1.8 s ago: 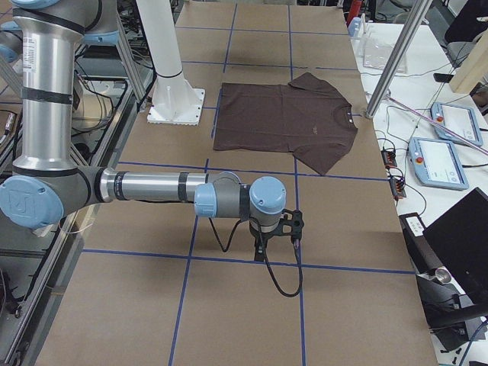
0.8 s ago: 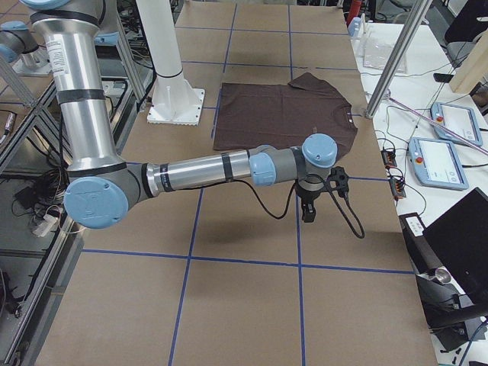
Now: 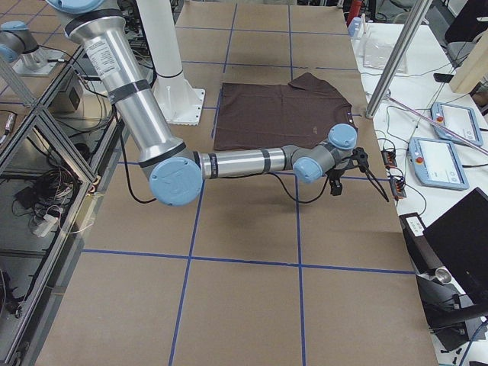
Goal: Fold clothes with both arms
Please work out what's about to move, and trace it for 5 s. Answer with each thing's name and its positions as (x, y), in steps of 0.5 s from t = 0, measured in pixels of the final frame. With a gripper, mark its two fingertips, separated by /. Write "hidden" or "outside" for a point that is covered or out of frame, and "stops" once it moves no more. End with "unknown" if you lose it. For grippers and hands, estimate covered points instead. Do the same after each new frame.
robot's right gripper: (327, 173)/(332, 194) (329, 159)/(334, 176) (325, 155)/(329, 171) (323, 161)/(327, 176) (323, 166)/(325, 176) (324, 171)/(324, 172) (324, 171)/(324, 171) (323, 165)/(326, 176) (322, 164)/(325, 180) (322, 169)/(324, 179) (324, 172)/(324, 172)

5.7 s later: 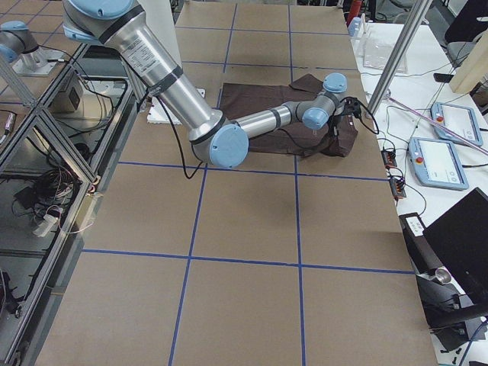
robot's left gripper: outside outside (315, 1)/(311, 8) (313, 36)/(313, 43) (311, 59)/(312, 66) (311, 66)/(312, 74) (308, 71)/(309, 78) (308, 72)/(309, 79) (309, 74)/(309, 78) (311, 76)/(311, 76) (318, 77)/(318, 78)
robot's right gripper: (332, 136)/(332, 137) (321, 124)/(321, 124) (320, 119)/(323, 128) (319, 118)/(320, 135) (317, 120)/(316, 138) stops

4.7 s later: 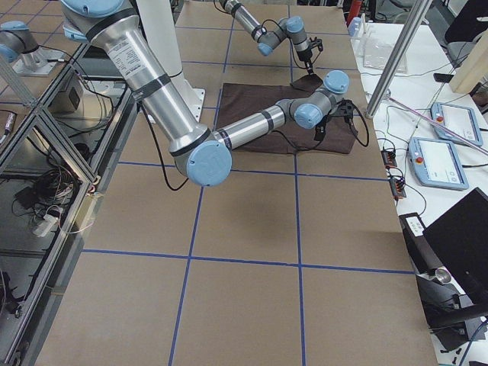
robot's left gripper: (313, 76)/(313, 77) (320, 81)/(320, 81) (309, 97)/(309, 97) (305, 102)/(305, 102) (305, 96)/(308, 101) (288, 76)/(290, 83) (275, 57)/(276, 63) (274, 54)/(274, 60) stops
robot's right gripper: (315, 121)/(316, 139) (316, 121)/(317, 140) (317, 123)/(317, 141) (317, 124)/(318, 142) (315, 126)/(316, 144) (286, 138)/(286, 155) (249, 134)/(247, 150) (227, 133)/(224, 147) (221, 139)/(218, 153) (219, 140)/(215, 153) (216, 147)/(215, 149)

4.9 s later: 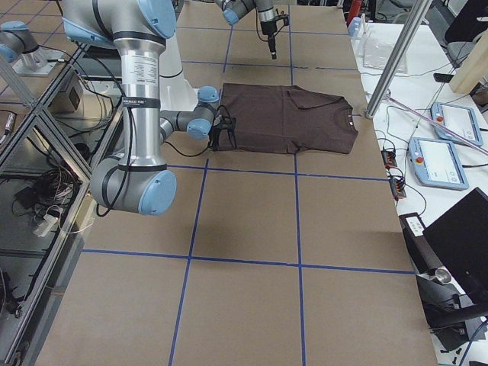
robot's left gripper: (274, 53)/(274, 59) (274, 53)/(275, 59) (274, 53)/(274, 59) (274, 54)/(275, 59) (275, 53)/(275, 59) (275, 53)/(275, 59) (274, 53)/(275, 58) (255, 61)/(259, 66) (230, 75)/(234, 82) (226, 78)/(230, 85) (224, 80)/(227, 86)
robot's right gripper: (217, 144)/(215, 151) (216, 147)/(216, 147) (215, 144)/(215, 144) (215, 143)/(213, 150) (215, 142)/(212, 156) (213, 149)/(213, 151) (214, 147)/(214, 147) (214, 141)/(214, 141) (216, 139)/(216, 139) stops

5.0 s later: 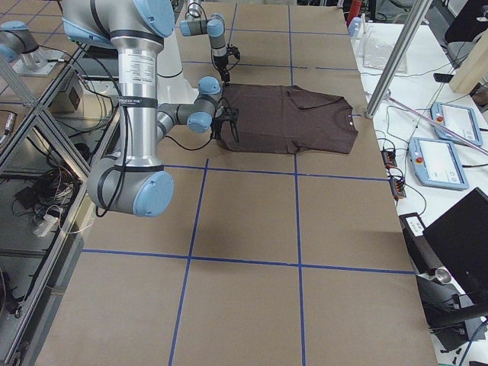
dark brown T-shirt: (284, 119) (284, 119) (284, 119) (280, 117) (275, 115) (271, 113) (276, 113) (281, 112) (286, 112) (293, 111) (296, 111)
robot's left gripper: (224, 80)/(227, 86) (221, 82)/(225, 88) (222, 84)/(223, 87) (223, 84)/(223, 84) (220, 73)/(220, 73) (206, 65)/(206, 65) (213, 61)/(213, 62) (240, 53)/(240, 53) (270, 53)/(270, 53) (297, 64)/(297, 64) (308, 69)/(308, 69)
robot's right gripper: (218, 138)/(218, 138) (219, 139)/(219, 139) (219, 138)/(219, 138) (219, 138)/(219, 138) (214, 135)/(214, 135) (203, 129)/(203, 129) (211, 124)/(211, 124) (247, 121)/(247, 121) (289, 124)/(289, 124) (311, 130)/(311, 130) (315, 138)/(315, 138)

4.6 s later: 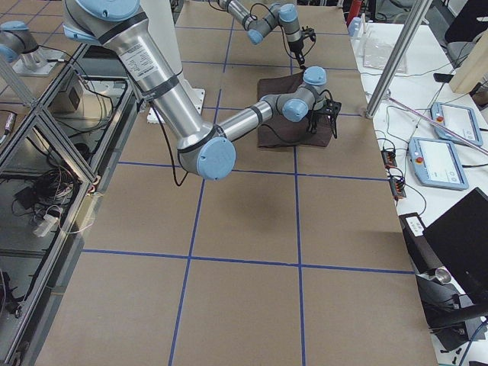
dark brown T-shirt: (294, 111) (296, 111) (297, 111) (297, 112) (297, 113) (297, 114) (297, 114) (297, 114) (290, 117) (275, 125) (263, 129)
robot's left gripper: (300, 67)/(300, 67) (309, 70)/(309, 70) (315, 73)/(315, 73) (316, 74)/(316, 74) (317, 67)/(321, 74) (316, 62)/(322, 70) (315, 59)/(321, 67) stops
robot's right gripper: (313, 132)/(313, 132) (316, 138)/(316, 138) (321, 135)/(321, 135) (323, 136)/(323, 136) (326, 131)/(322, 141) (301, 132)/(296, 146) (274, 132)/(269, 146) (267, 136)/(263, 147) (265, 141)/(265, 141) (242, 142)/(242, 142) (195, 139)/(195, 139)

